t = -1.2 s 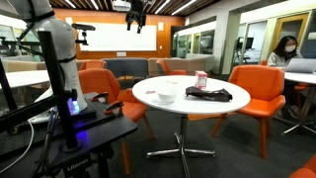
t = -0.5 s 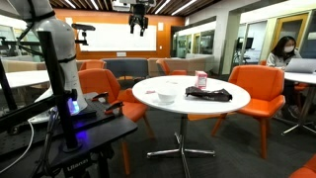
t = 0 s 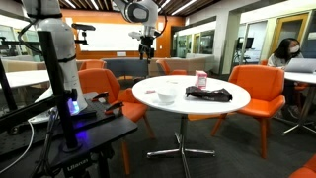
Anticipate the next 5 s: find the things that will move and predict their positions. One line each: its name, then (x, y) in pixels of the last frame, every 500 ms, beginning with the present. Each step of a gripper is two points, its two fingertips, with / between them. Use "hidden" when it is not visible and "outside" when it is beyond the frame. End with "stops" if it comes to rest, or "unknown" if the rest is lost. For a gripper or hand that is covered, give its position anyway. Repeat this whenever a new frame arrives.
red and white marker: (153, 92) (153, 92) (153, 92) (155, 89) (158, 83) (162, 78) (167, 80) (172, 83) (172, 86) (172, 89) (171, 92)
gripper: (149, 64)/(142, 60) (154, 83)/(149, 79) (156, 90)/(151, 87) (155, 92)/(152, 90) (155, 91)/(154, 90) (165, 79)/(163, 78) (175, 79)/(174, 79) (175, 84)/(174, 83) (173, 88)/(172, 88) (172, 89)/(168, 87) (162, 72)/(155, 69)

